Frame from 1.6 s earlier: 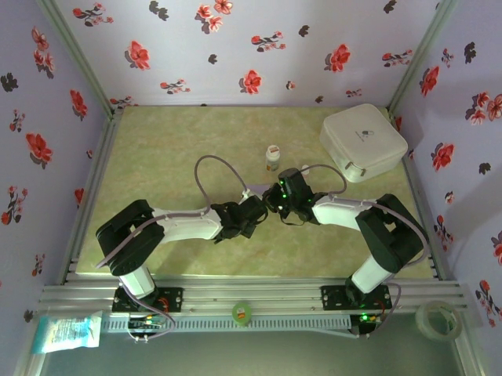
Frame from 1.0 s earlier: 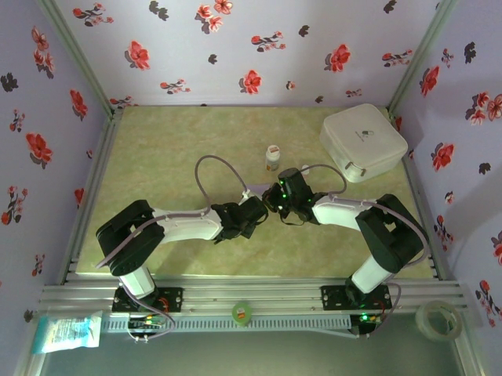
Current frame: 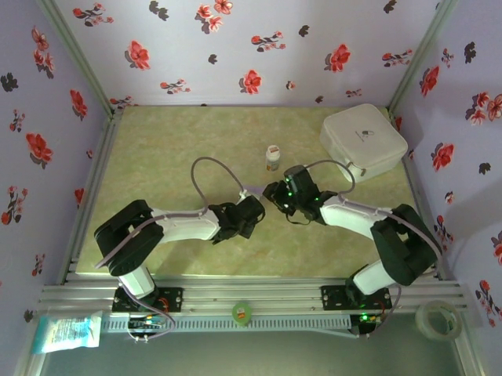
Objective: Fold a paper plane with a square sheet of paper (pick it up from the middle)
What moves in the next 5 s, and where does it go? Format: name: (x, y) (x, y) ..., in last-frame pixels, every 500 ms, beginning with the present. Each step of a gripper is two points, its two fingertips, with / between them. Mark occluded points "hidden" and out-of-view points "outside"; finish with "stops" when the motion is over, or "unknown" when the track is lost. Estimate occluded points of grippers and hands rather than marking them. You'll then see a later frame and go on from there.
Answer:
purple paper plane: (253, 201) (252, 201) (252, 201) (255, 202) (258, 203) (260, 202) stops
robot's left gripper: (244, 218)/(244, 218) (244, 217)/(244, 217) (248, 214)/(248, 214) (252, 217)/(252, 217) (256, 218)/(256, 218) (258, 218)/(258, 218) stops
robot's right gripper: (266, 193)/(272, 199) (271, 190)/(278, 196) (266, 191)/(273, 197) (263, 193)/(269, 198) (263, 197)/(269, 202) (264, 200)/(268, 202) stops

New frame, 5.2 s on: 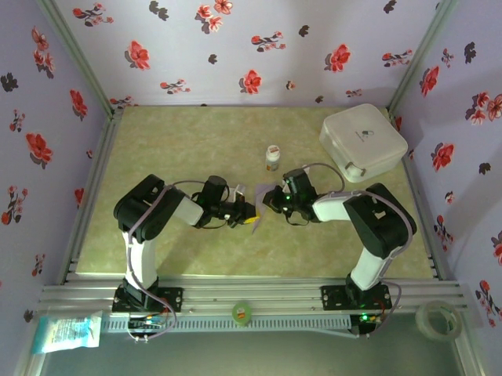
robot's left gripper: (260, 216)/(260, 216) (260, 216)/(260, 216) (258, 217)/(260, 216) (257, 219)/(258, 218) (256, 221)/(256, 221) (255, 223)/(256, 223) (253, 228)/(255, 227) (252, 230)/(253, 229) (249, 234)/(252, 233) (257, 213)/(257, 213) (263, 219)/(263, 219)

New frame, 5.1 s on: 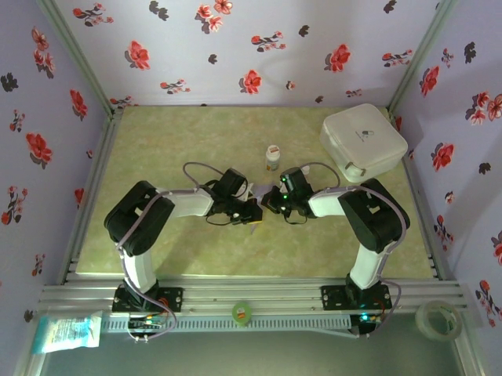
robot's left gripper: (262, 220)/(263, 220) (259, 225)/(260, 225) (254, 231)/(255, 231) (248, 241)/(248, 241) (261, 208)/(261, 208) (260, 212)/(260, 212) (257, 216)/(257, 216) (254, 221)/(254, 221) stops

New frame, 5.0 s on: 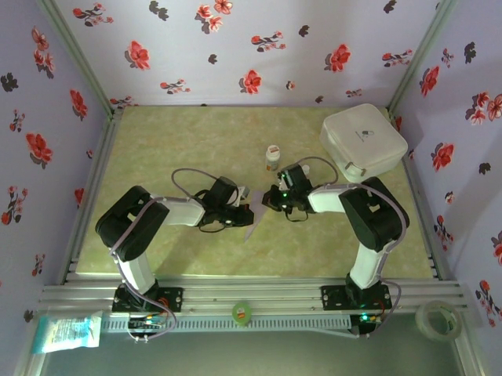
robot's left gripper: (254, 221)/(254, 221) (254, 221)/(254, 221) (253, 222)/(253, 222) (253, 222)/(253, 222) (248, 225)/(248, 225) (267, 213)/(267, 213) (265, 218)/(265, 218) (262, 221)/(262, 221) (254, 225)/(254, 225) (251, 226)/(251, 226) (248, 229)/(248, 229)
robot's right gripper: (264, 202)/(264, 202) (274, 193)/(274, 193) (281, 183)/(282, 183) (263, 199)/(263, 199) stops

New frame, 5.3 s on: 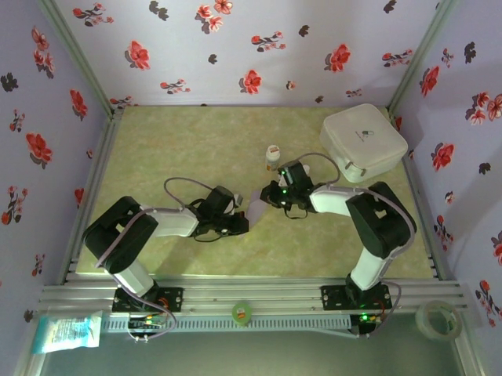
robot's left gripper: (248, 229)/(249, 229) (249, 229)/(249, 229) (249, 227)/(249, 227) (250, 227)/(250, 227) (250, 226)/(250, 226) (252, 227)/(252, 227) (240, 218)/(245, 216) (240, 219)/(245, 218) (242, 220)/(248, 218) (246, 220)/(251, 218) (250, 220)/(255, 218)
robot's right gripper: (261, 198)/(263, 198) (249, 215)/(249, 215) (252, 214)/(252, 214) (260, 205)/(261, 205) (276, 193)/(276, 193) (282, 187)/(284, 188) (278, 199)/(281, 202) (274, 204)/(277, 206) (273, 206)/(276, 208) (271, 207)/(274, 209) (270, 210)/(272, 212)

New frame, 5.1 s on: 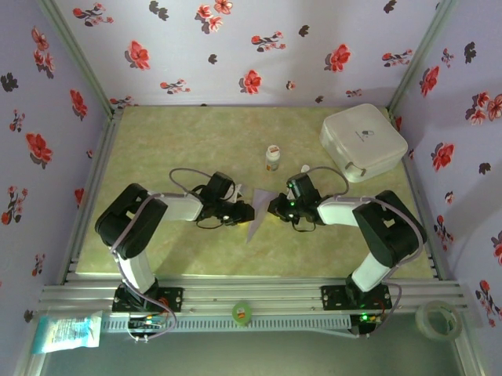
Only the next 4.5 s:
purple paper plane: (260, 208) (246, 206) (232, 204) (224, 204) (227, 208) (229, 211) (231, 211) (233, 211) (234, 211) (236, 209)
robot's left gripper: (251, 220)/(256, 218) (256, 218)/(256, 218) (235, 209)/(235, 209) (221, 215)/(221, 215) (223, 217)/(225, 217) (226, 217)/(229, 217) (228, 219)/(232, 219) (229, 220)/(231, 220) (227, 219)/(234, 218) (229, 215)/(237, 214)
robot's right gripper: (269, 210)/(271, 212) (268, 210)/(270, 211) (270, 206)/(273, 208) (268, 205)/(271, 207) (266, 205)/(269, 207) (266, 206)/(269, 208) (266, 206)/(269, 208) (266, 206)/(269, 208) (265, 204)/(268, 206) (266, 196)/(270, 198)

